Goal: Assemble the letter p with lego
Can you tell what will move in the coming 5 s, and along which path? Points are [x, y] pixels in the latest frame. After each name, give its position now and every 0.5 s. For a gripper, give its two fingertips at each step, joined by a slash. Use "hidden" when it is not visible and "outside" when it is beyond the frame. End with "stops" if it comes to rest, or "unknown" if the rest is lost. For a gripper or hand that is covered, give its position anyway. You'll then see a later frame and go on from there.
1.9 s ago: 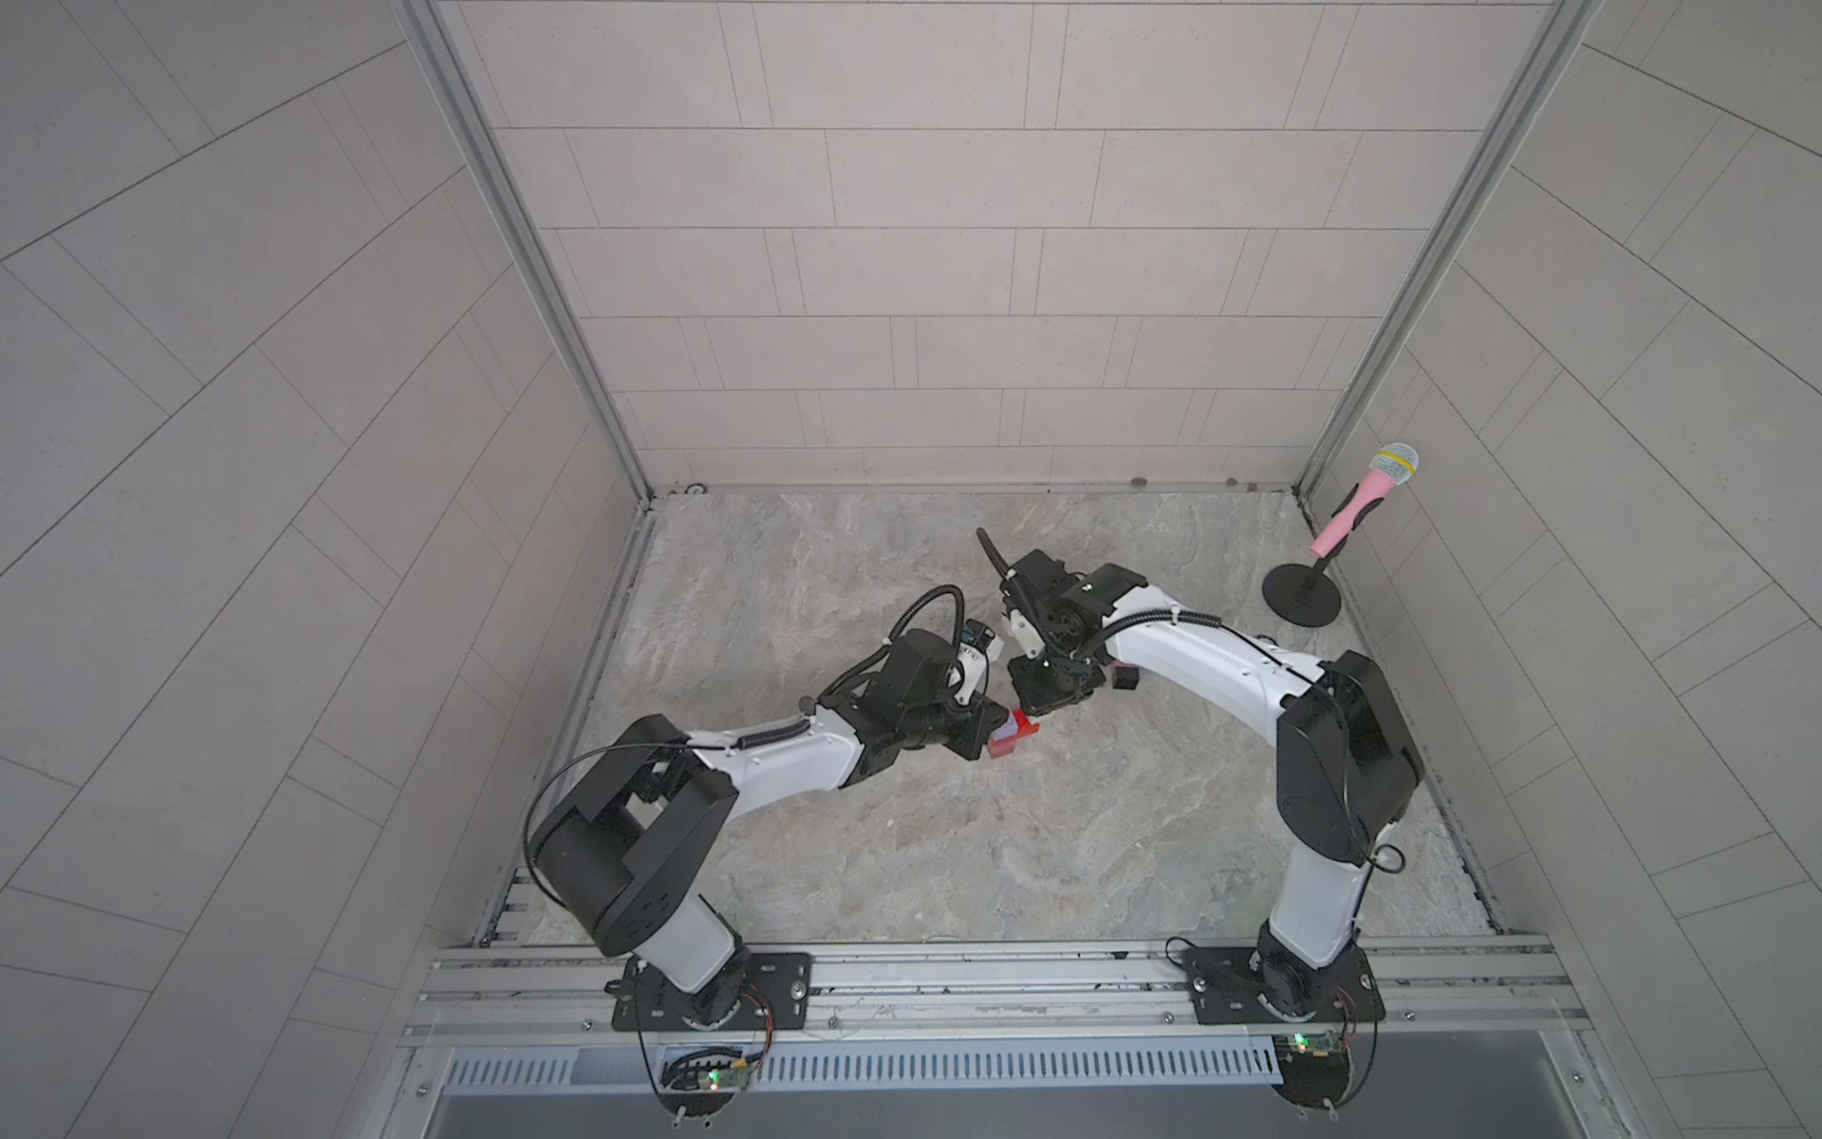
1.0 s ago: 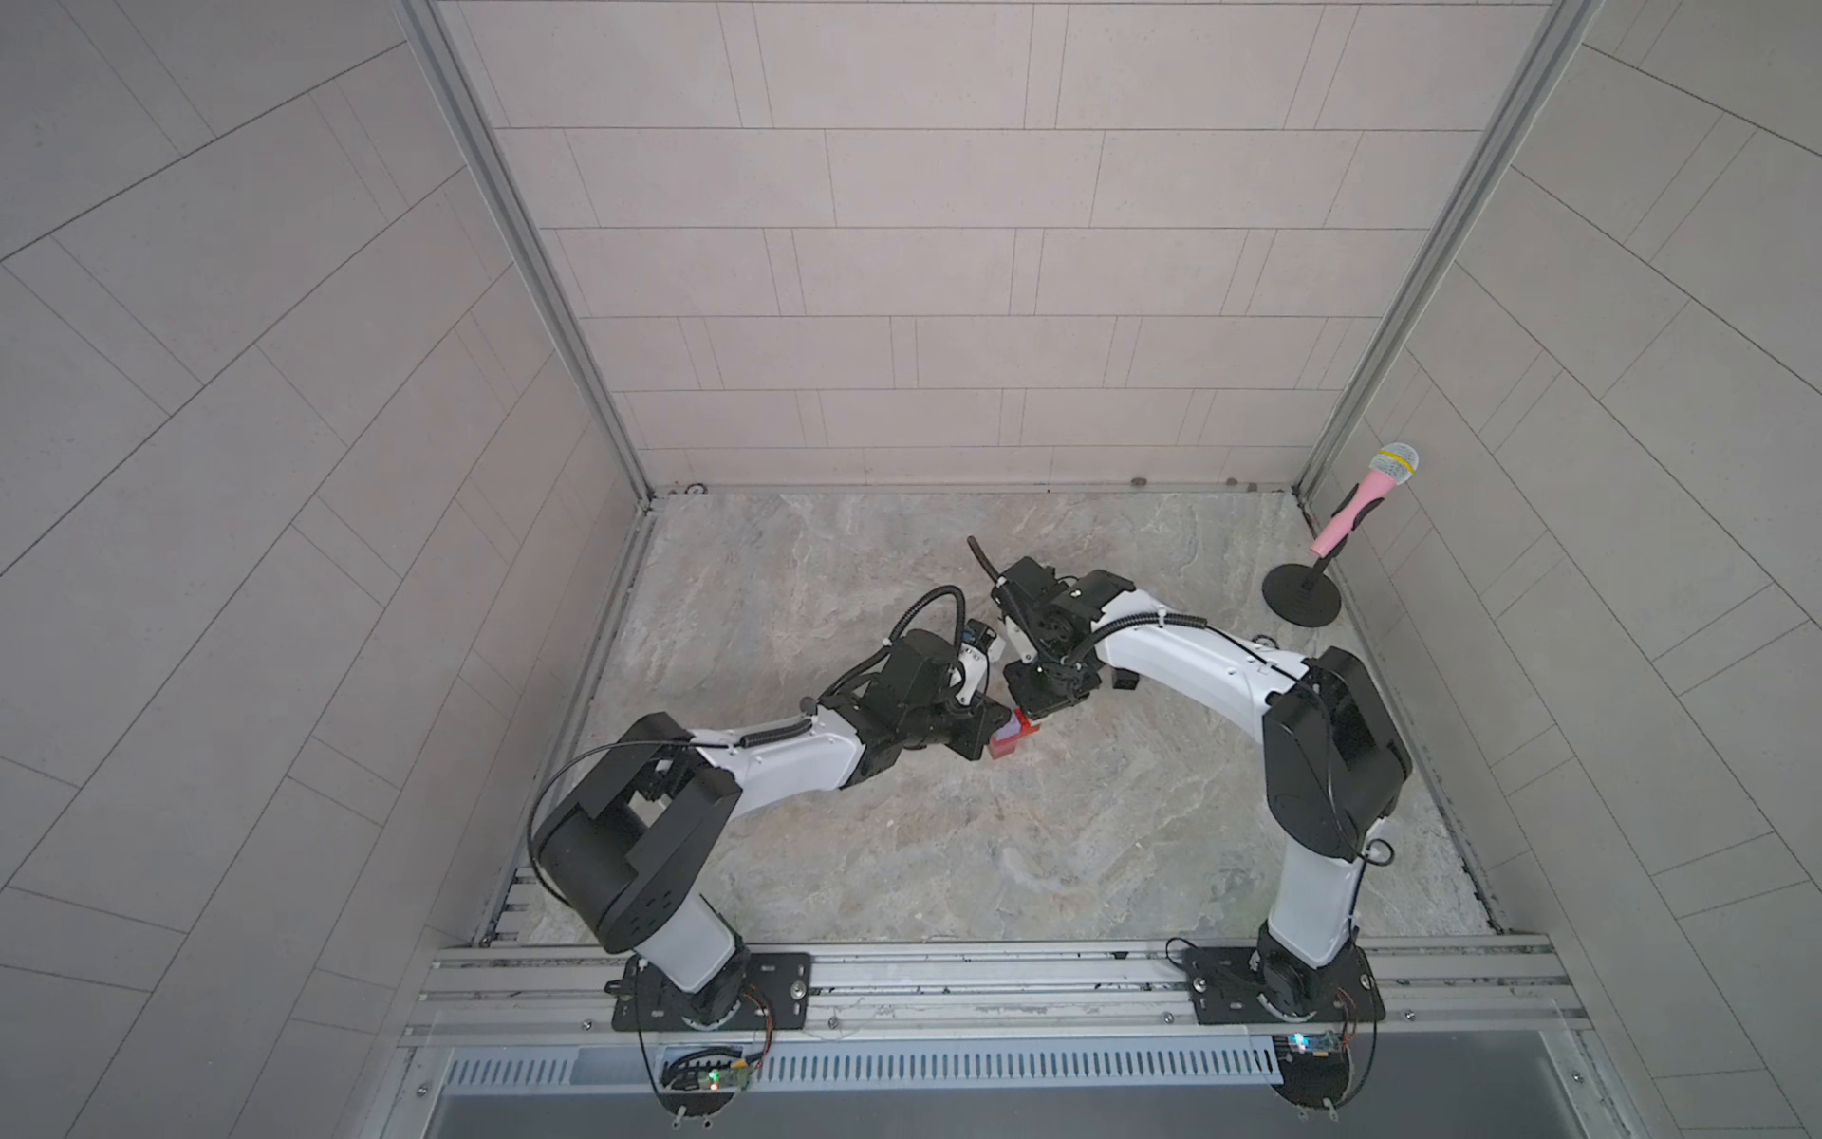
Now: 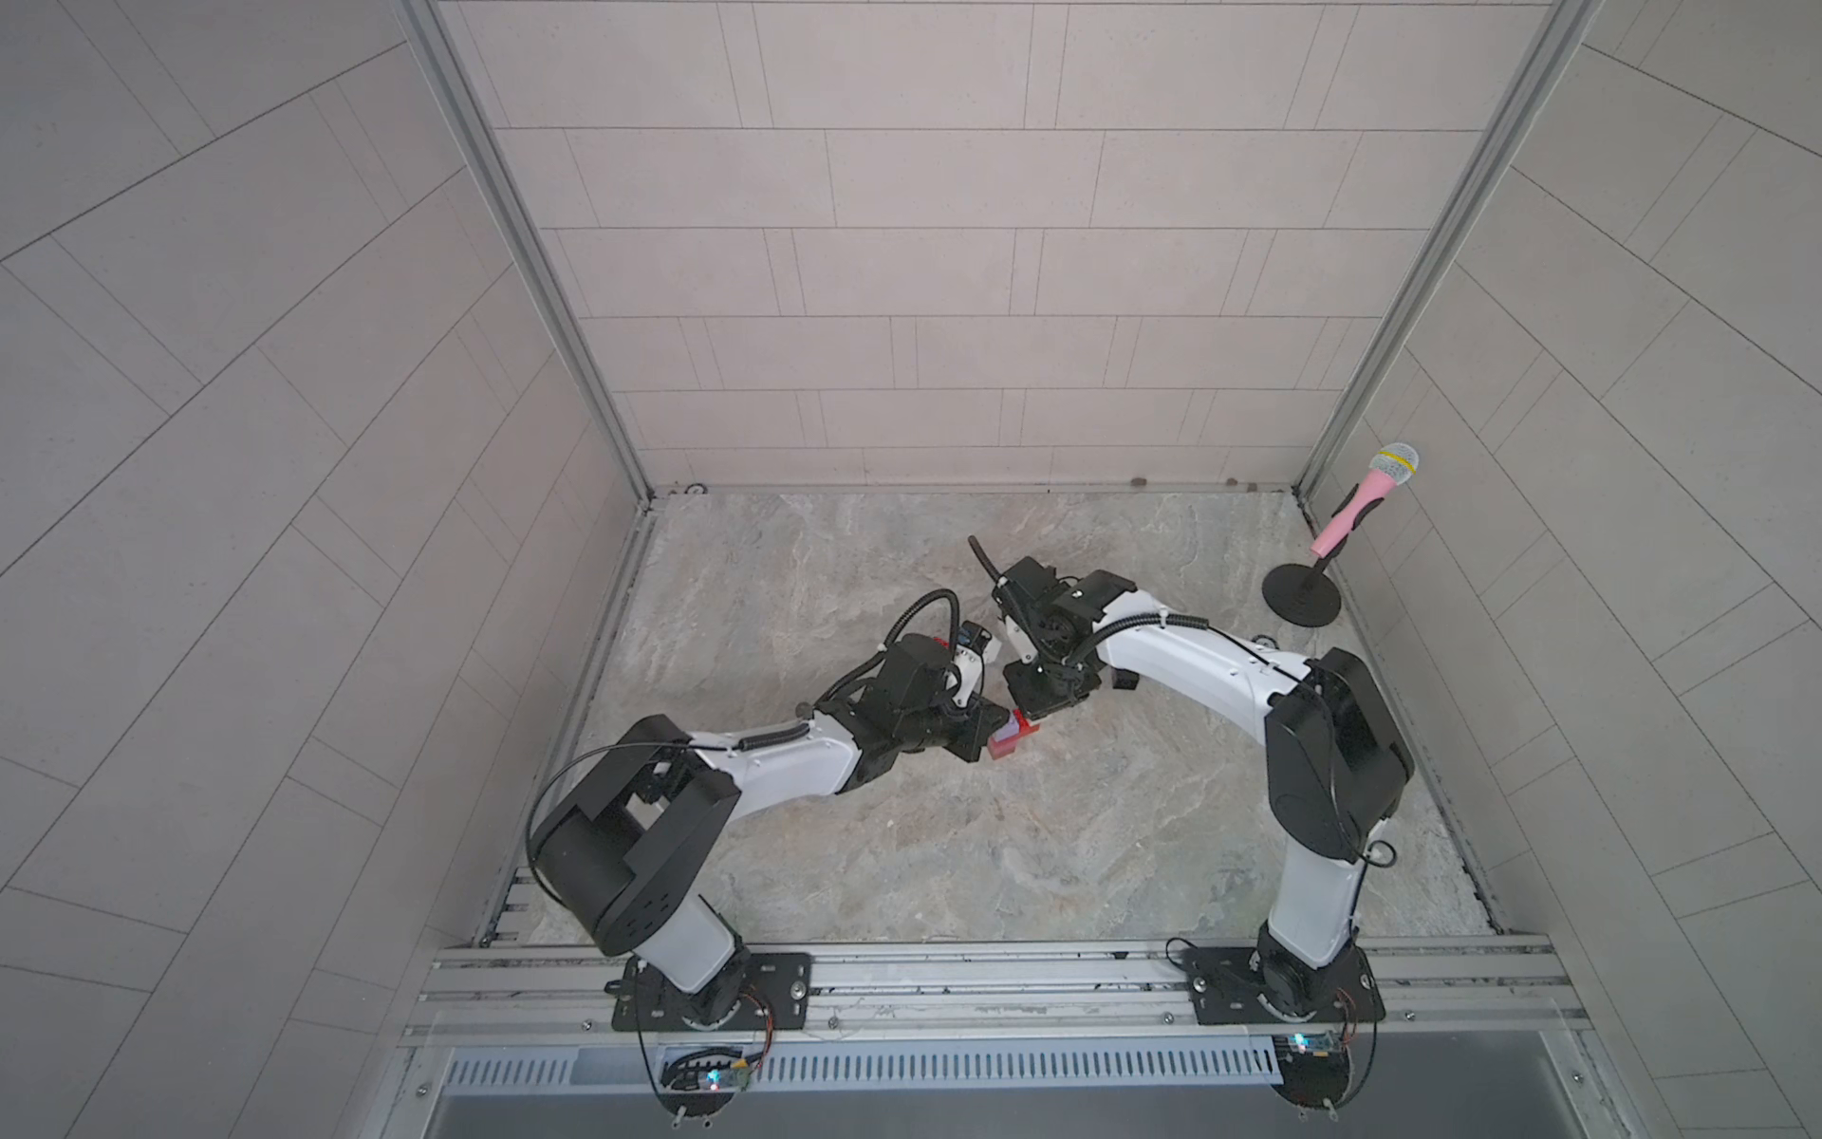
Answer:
right gripper: [1022, 715]/[1042, 709] [1022, 716]/[1042, 710] [1022, 717]/[1042, 711] [1021, 719]/[1041, 713] [1019, 721]/[1039, 715] [1019, 723]/[1039, 717] [1025, 725]/[1045, 719] [1055, 734]/[1075, 728] [1066, 748]/[1088, 742] [1066, 755]/[1088, 749] [1065, 740]/[1085, 734]

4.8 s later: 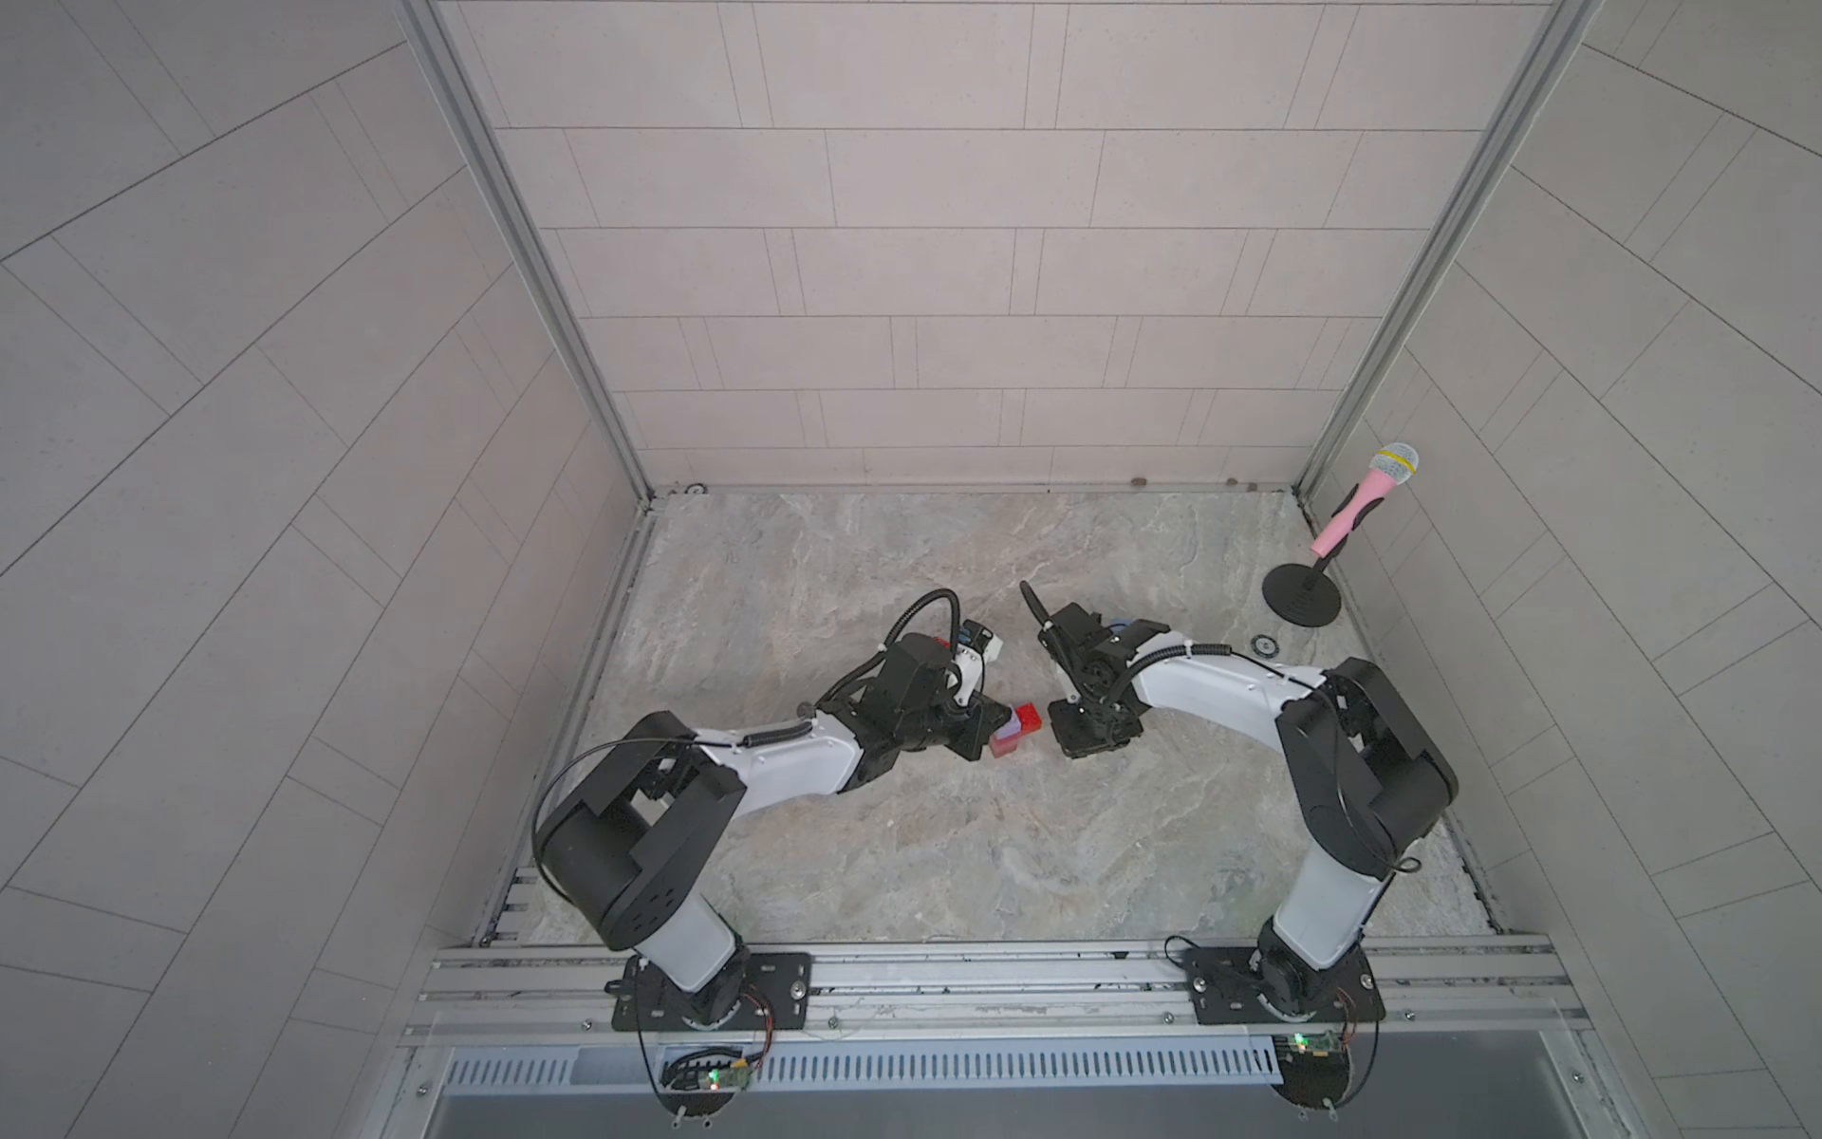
right gripper: [1068, 755]/[1088, 749] [1062, 718]/[1082, 712] [1042, 715]/[1062, 709] stops

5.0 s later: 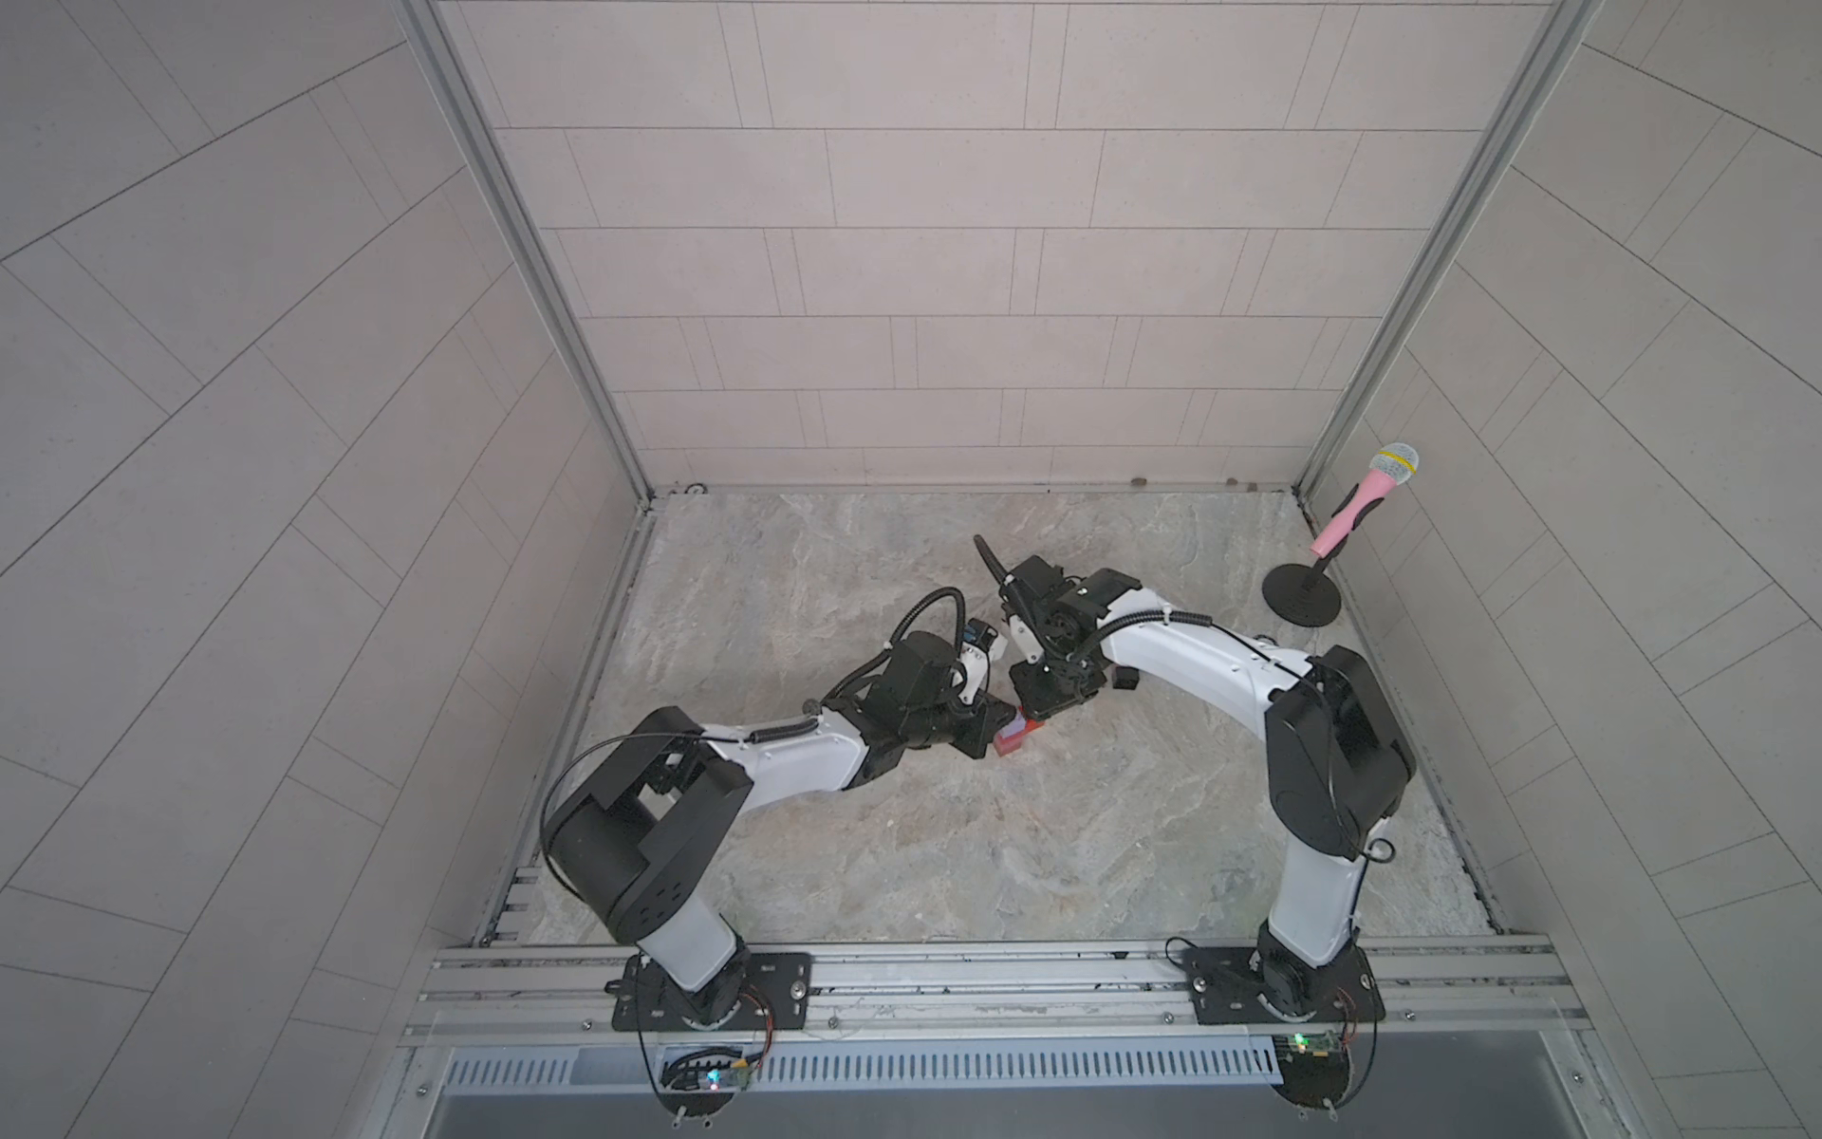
left gripper: [994, 749]/[1016, 712] [994, 749]/[1016, 712] [988, 746]/[1005, 712] [974, 738]/[1005, 698] [942, 749]/[979, 689] [871, 747]/[903, 680] [831, 749]/[859, 677] [836, 752]/[864, 681] [838, 752]/[868, 681] [842, 753]/[873, 682] [878, 768]/[912, 700]
right gripper: [1028, 718]/[1048, 709] [1048, 692]/[1070, 692] [1073, 692]/[1096, 700] [1073, 689]/[1096, 698] [1045, 672]/[1068, 683] [974, 672]/[998, 678] [934, 668]/[959, 670] [940, 665]/[966, 658] [944, 668]/[968, 655] [945, 669]/[968, 655] [961, 640]/[984, 635]

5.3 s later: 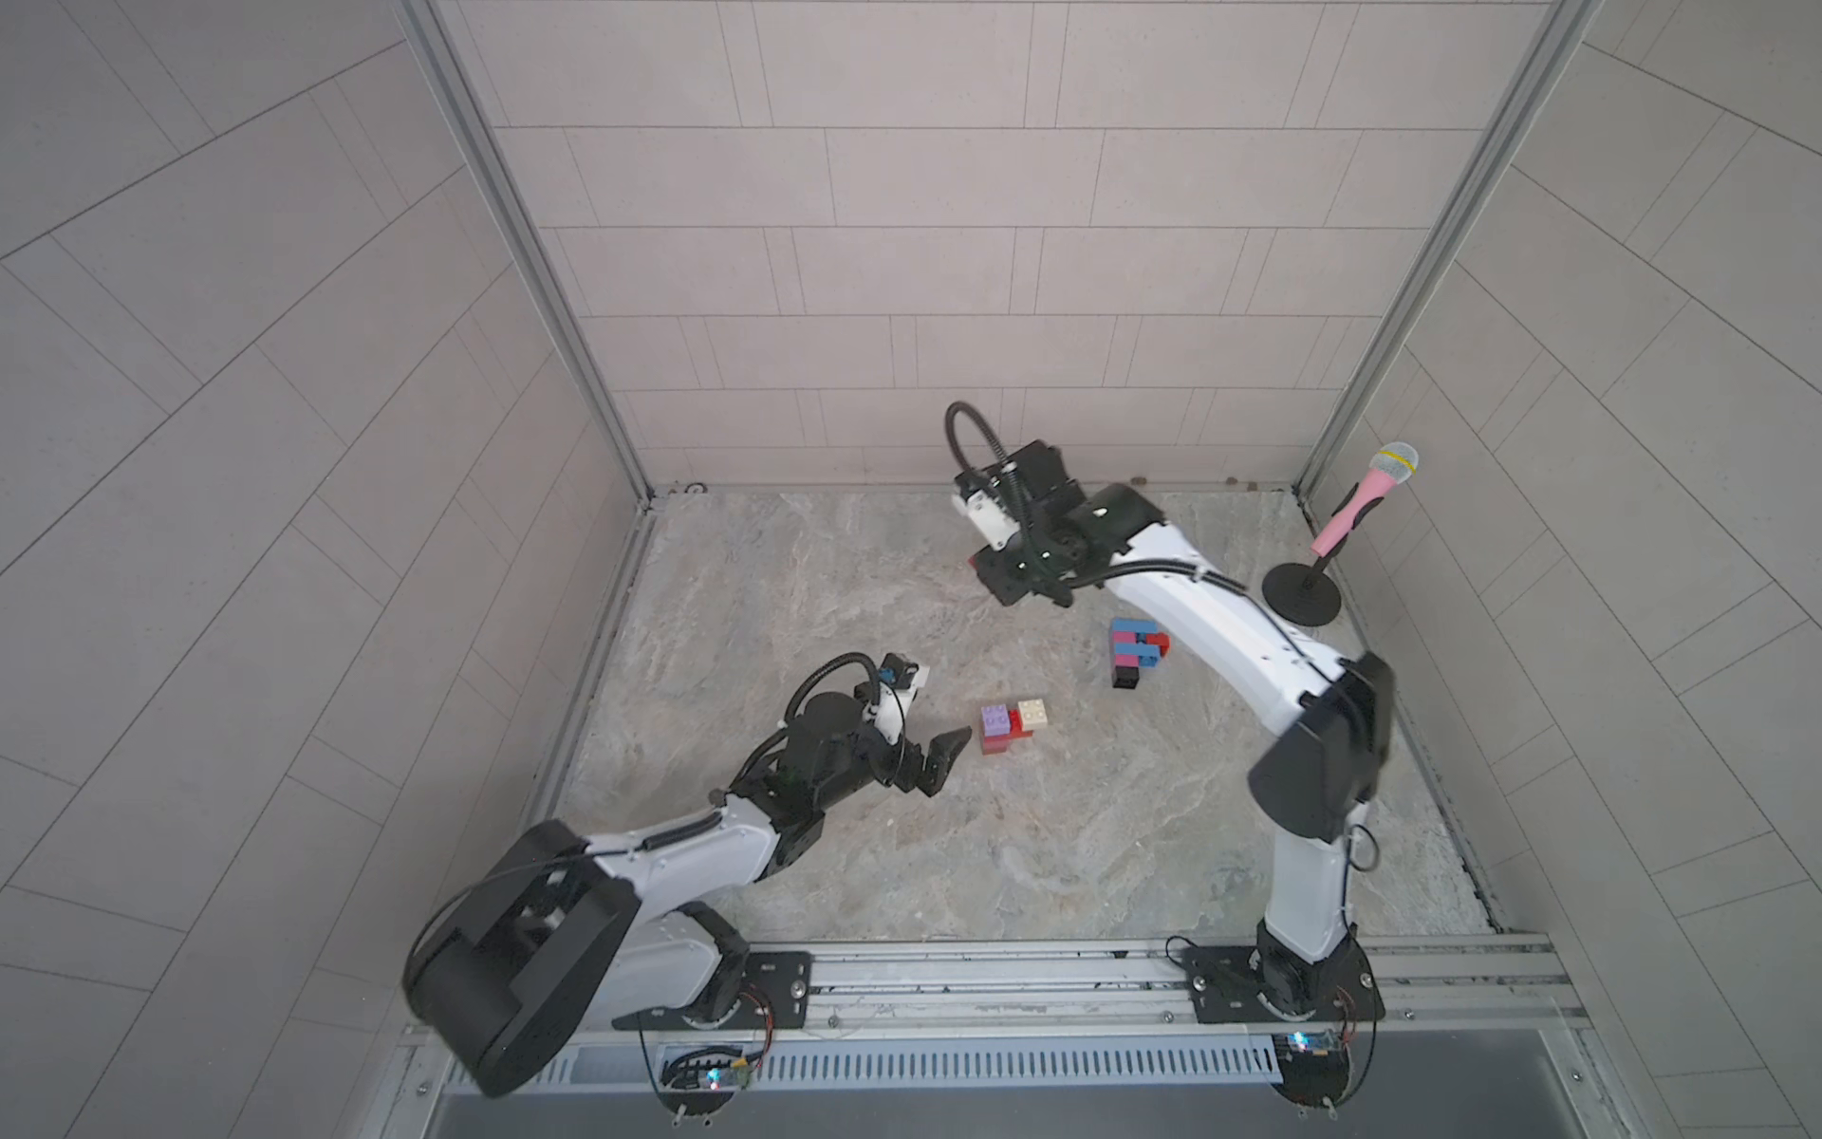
purple and red lego assembly: [999, 726] [999, 726] [999, 726] [999, 724] [1008, 715] [1028, 710] stops
cream lego brick: [1033, 715] [1033, 715] [1033, 715] [1031, 710] [1033, 697] [1051, 695] [1066, 701] stops
red lego brick: hidden [1128, 558] [1122, 577] [1122, 585] [1108, 617] [1077, 683] [1055, 694] stops
left gripper: [931, 792]/[971, 729] [957, 802]/[1005, 761] [976, 779]/[1021, 745] [973, 771]/[1018, 738] [981, 757]/[1022, 730] [1002, 745]/[1040, 727] [1011, 735]/[1048, 722] stops
right gripper: [988, 592]/[1011, 601] [1122, 578]/[1145, 555] [1116, 597]/[1139, 573] [1116, 604]/[1139, 579] [1104, 637]/[1122, 610] [1079, 703]/[1087, 672] [1060, 710]/[1065, 681] [1052, 708]/[1058, 680] stops

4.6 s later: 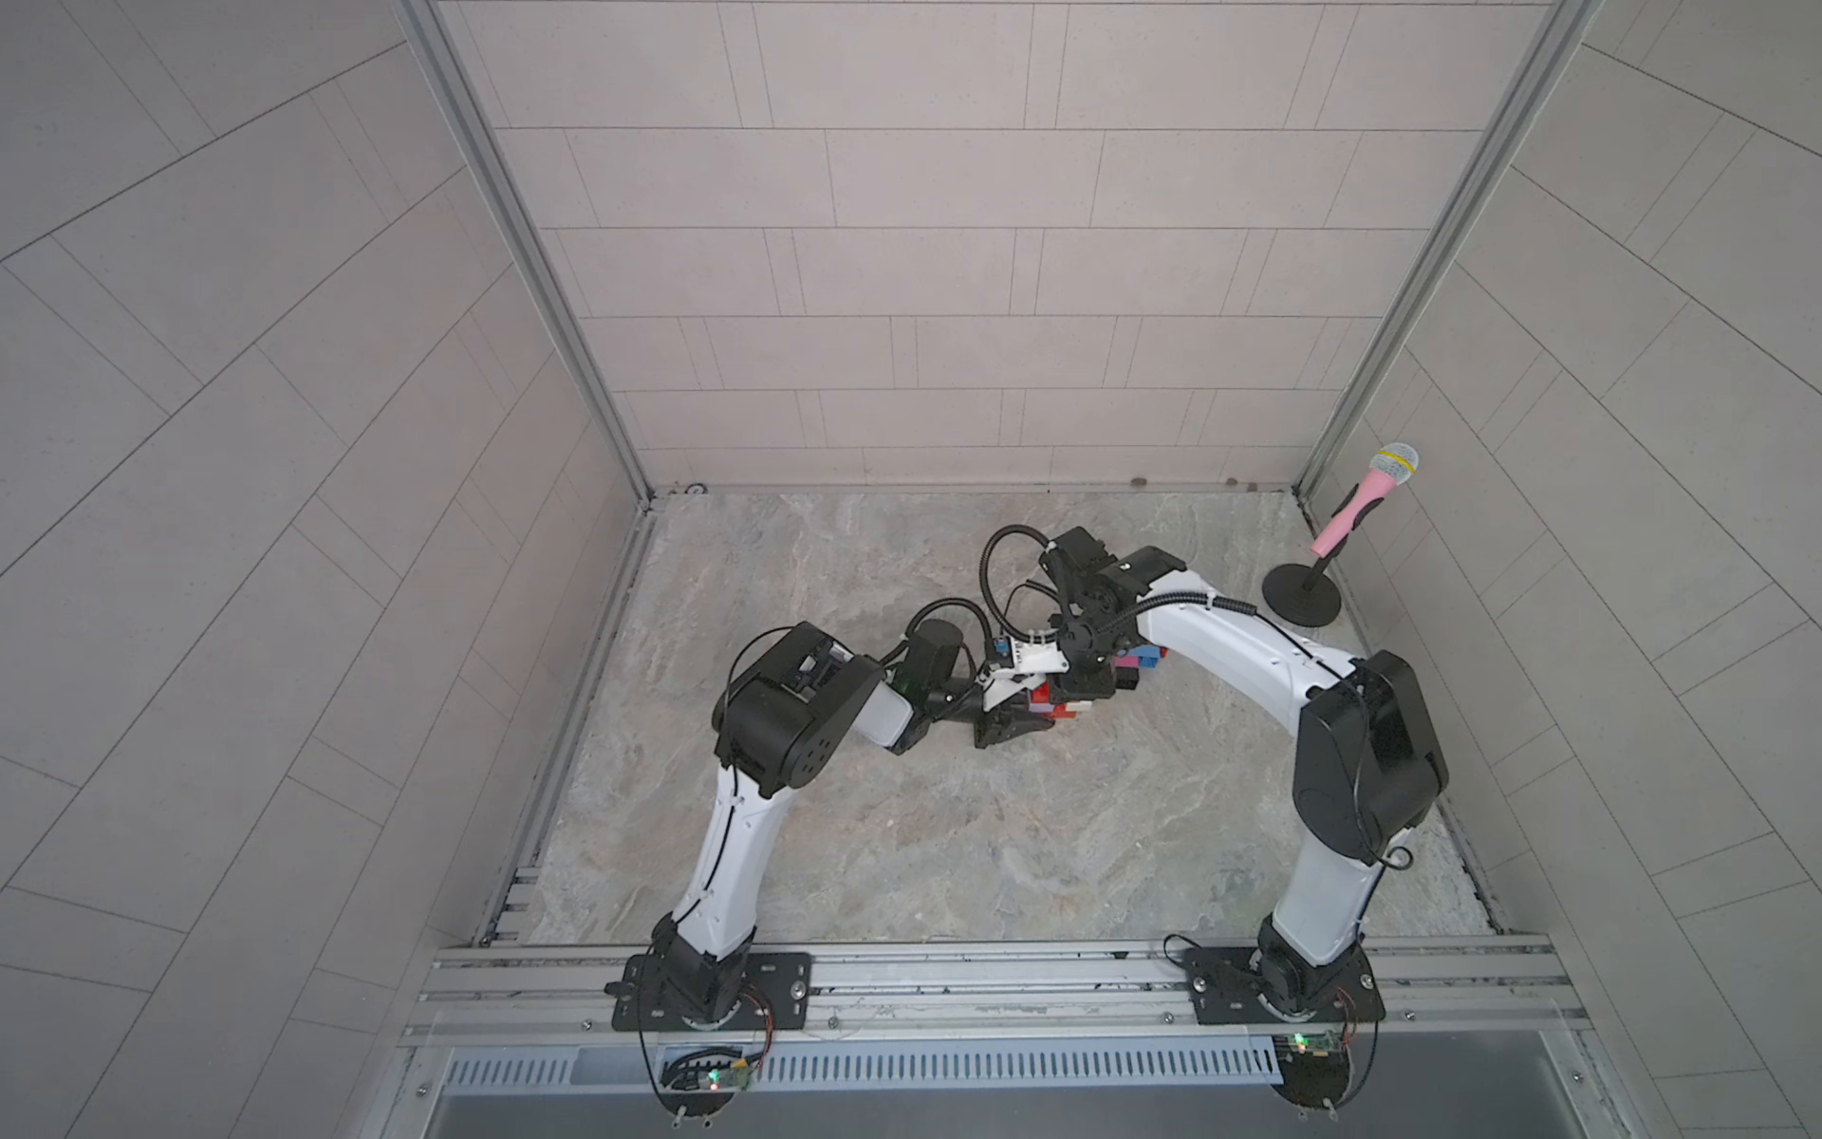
purple and red lego assembly: [1042, 706] [1042, 706] [1042, 706] [1042, 705] [1045, 698] [1053, 685] [1061, 673] [1044, 663] [1042, 663] [1027, 668] [1006, 663]
cream lego brick: [1076, 700] [1076, 700] [1076, 700] [1076, 700] hidden hidden [1088, 649] [1069, 647] [1062, 649] hidden hidden
red lego brick: [1042, 692] [1040, 692] [1039, 692] [1038, 691] [1033, 686] [1049, 661] [1064, 637] [1047, 633] [1042, 635] hidden hidden
left gripper: [1019, 729]/[1056, 718] [1019, 729]/[1056, 718] [1019, 729]/[1056, 718] [1021, 728]/[1058, 716] [1031, 720]/[1068, 709] [1042, 705]/[1074, 693] [1053, 690]/[1081, 676] [1035, 681]/[1064, 669] [1028, 681]/[1059, 669] [1010, 683]/[1052, 657] [984, 672]/[1043, 649]
right gripper: [1048, 703]/[1053, 678] [1046, 703]/[1052, 678] [1045, 703]/[1051, 678] [1044, 702]/[1050, 677] [1042, 698]/[1048, 672] [1096, 655]/[1108, 657] [1149, 612]/[1169, 642] stops

